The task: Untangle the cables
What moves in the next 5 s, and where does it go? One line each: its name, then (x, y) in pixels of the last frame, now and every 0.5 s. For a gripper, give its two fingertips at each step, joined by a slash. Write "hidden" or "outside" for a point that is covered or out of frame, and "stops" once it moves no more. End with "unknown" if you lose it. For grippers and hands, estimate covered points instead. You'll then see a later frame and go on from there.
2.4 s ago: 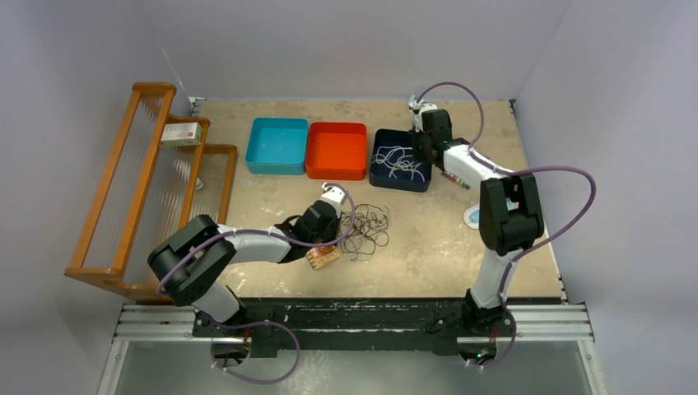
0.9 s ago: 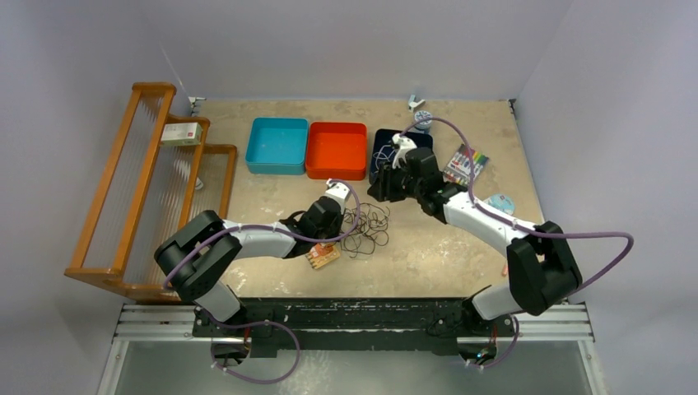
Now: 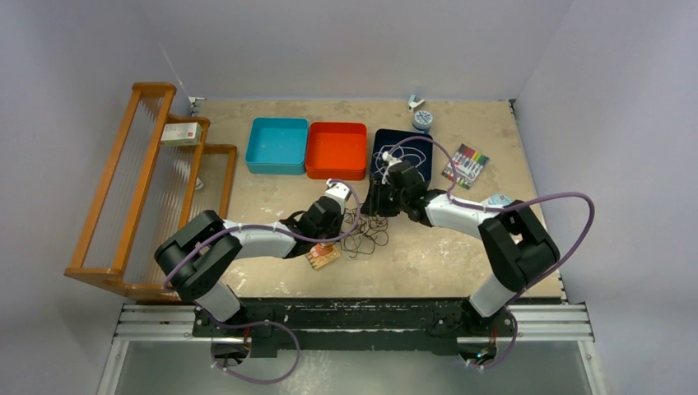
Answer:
white cable: (361, 224) (362, 220) (365, 211) (373, 194) (381, 177) (403, 154) (433, 140) (463, 119) (493, 96) (504, 93) (419, 112)
long dark brown cable: (368, 228) (368, 226) (369, 223) (372, 217) (376, 212) (378, 212) (383, 215) stops
robot's left gripper: (339, 224)/(340, 225) (339, 224)/(340, 225) (345, 217)/(346, 218) (339, 215)/(350, 219) (337, 222)/(342, 224) (340, 222)/(341, 222) (339, 221)/(340, 222) (339, 221)/(340, 221) (327, 222)/(328, 223) (315, 209)/(332, 213) (310, 204)/(333, 210)
robot's right gripper: (361, 210)/(371, 210) (365, 210)/(366, 210) (378, 184)/(378, 184) (390, 160)/(390, 160) (399, 143)/(399, 143) (424, 107)/(424, 107) (468, 77)/(468, 77) (505, 57)/(505, 57) (531, 38)/(531, 38) (516, 34)/(516, 34) (451, 49)/(451, 49)

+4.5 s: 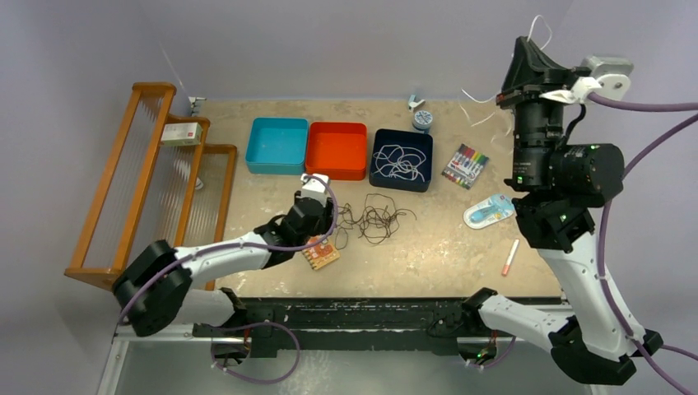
white cable: (504, 93) (420, 112) (422, 128) (410, 131) (406, 142) (403, 153) (401, 161) stops
robot's left gripper: (315, 210)/(332, 214) (310, 205)/(333, 210) (308, 205)/(331, 210) (307, 207)/(329, 212) (310, 205)/(331, 210) (311, 205)/(332, 210) (311, 207)/(331, 212) (311, 207)/(332, 212) (310, 203)/(333, 208) (329, 202)/(344, 206) (331, 208)/(343, 210)
robot's right gripper: (520, 33)/(520, 33) (453, 48)/(453, 48) (438, 58)/(438, 58) (432, 63)/(432, 63) (422, 89)/(422, 89) (416, 115)/(416, 115) (402, 146)/(402, 146) (395, 157)/(397, 156) (398, 137)/(410, 135) (395, 145)/(406, 142) (385, 161)/(395, 159)

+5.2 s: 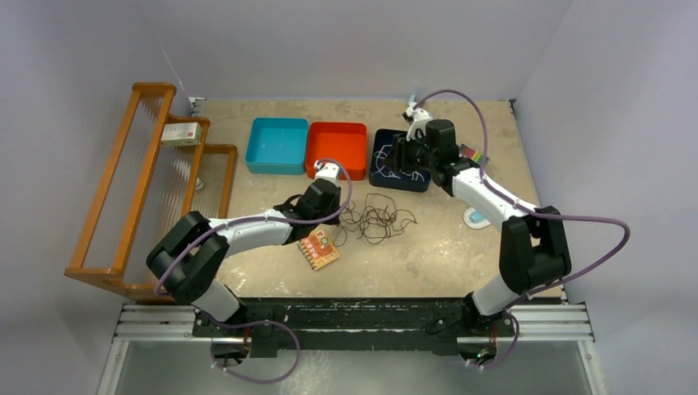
thin black cable: (360, 222) (353, 216) (350, 209) (345, 202) (336, 188) (326, 167) (297, 125) hidden (267, 127) (266, 122) (276, 128)
robot's left gripper: (334, 209)/(339, 210) (334, 196)/(335, 197) (328, 181)/(329, 181) (326, 170)/(327, 171) (324, 154)/(326, 155) (317, 130)/(319, 131) (284, 94)/(286, 94) (272, 72)/(274, 72) (262, 76)/(264, 76) (253, 89)/(255, 89) (275, 95)/(276, 95)
robot's right gripper: (384, 161)/(394, 159) (375, 165)/(384, 162) (356, 182)/(369, 175) (354, 180)/(370, 165) (344, 191)/(356, 179) (341, 205)/(347, 199) (347, 212)/(351, 208) (348, 212)/(351, 209) (349, 204)/(354, 199) stops

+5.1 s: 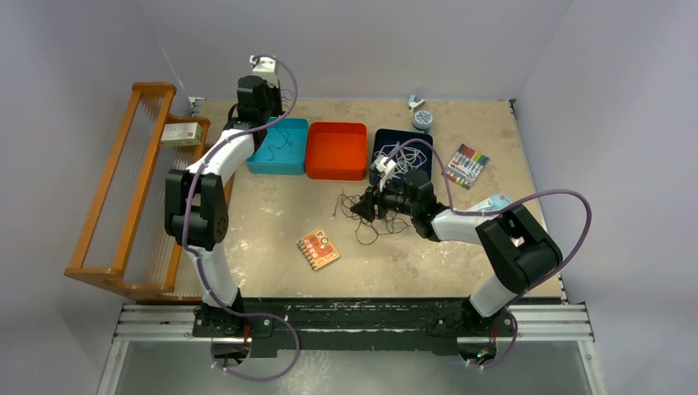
thin black cable: (279, 131) (279, 145) stops
robot's left gripper: (279, 97)/(280, 97) (280, 114)/(282, 115) (277, 126)/(278, 126) (276, 133)/(277, 133) (275, 138)/(278, 137) (268, 131)/(280, 128) (270, 113)/(280, 111) (279, 135)/(284, 134) (278, 141)/(279, 141) (271, 140)/(272, 140) (265, 127)/(277, 125)

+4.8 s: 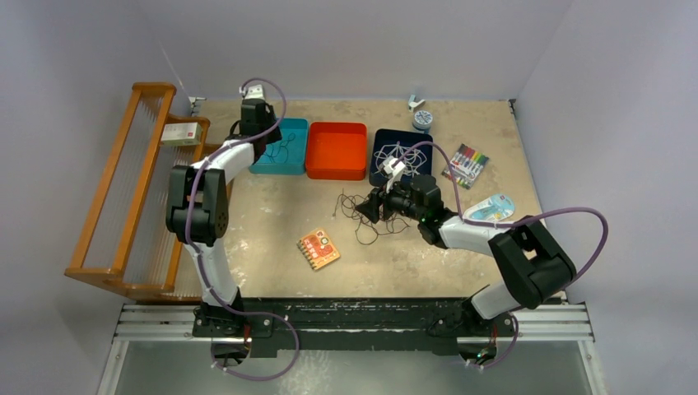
long dark brown cable: (373, 217) (373, 217) (373, 217) (373, 217) (373, 217) (373, 217) (370, 213) (357, 209) (356, 210) (350, 208) (351, 206)
robot's left gripper: (268, 133)/(277, 131) (258, 117)/(272, 113) (286, 154)/(301, 152) (317, 190)/(331, 191) (335, 203)/(347, 205) (342, 202)/(345, 202) (337, 190)/(338, 190) (328, 182)/(329, 182) (325, 181)/(326, 181) (327, 167)/(328, 167) (331, 165)/(333, 165)
robot's right gripper: (356, 206)/(367, 195) (362, 197)/(376, 187) (382, 179)/(404, 176) (389, 187)/(413, 187) (393, 186)/(414, 187) (390, 189)/(411, 190) (383, 184)/(403, 182) (370, 183)/(387, 177) (348, 190)/(362, 181) (346, 203)/(360, 186) (354, 202)/(369, 180)

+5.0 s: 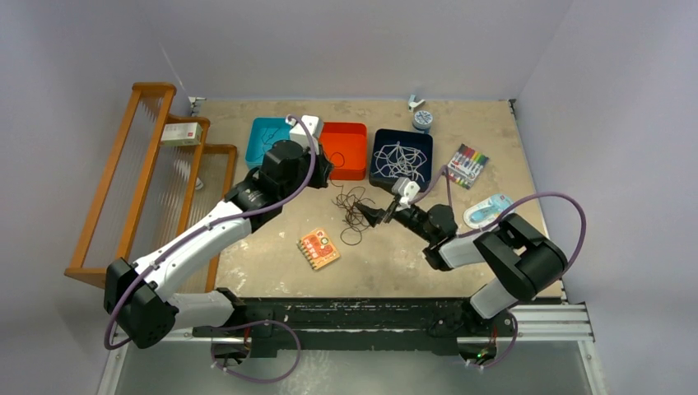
long dark brown cable: (351, 206) (354, 206) (352, 199) (348, 190) (342, 180) (329, 174) (330, 174) (332, 174) (334, 174) (340, 177) (349, 187)
robot's left gripper: (331, 165)/(333, 165) (335, 161)/(337, 161) (334, 133)/(335, 134) (322, 85)/(324, 85) (300, 55)/(302, 56) (293, 37)/(295, 37) (294, 38)/(296, 38) (290, 37)/(292, 37) (285, 43)/(288, 44) (277, 62)/(279, 62) (278, 82)/(280, 82)
robot's right gripper: (353, 201)/(369, 179) (336, 185)/(349, 165) (332, 191)/(337, 183) (340, 210)/(344, 203) (347, 210)/(352, 204) (349, 209)/(357, 201) (335, 196)/(347, 177) (310, 184)/(321, 166) (318, 178)/(318, 178) (343, 165)/(343, 165) (361, 133)/(361, 133)

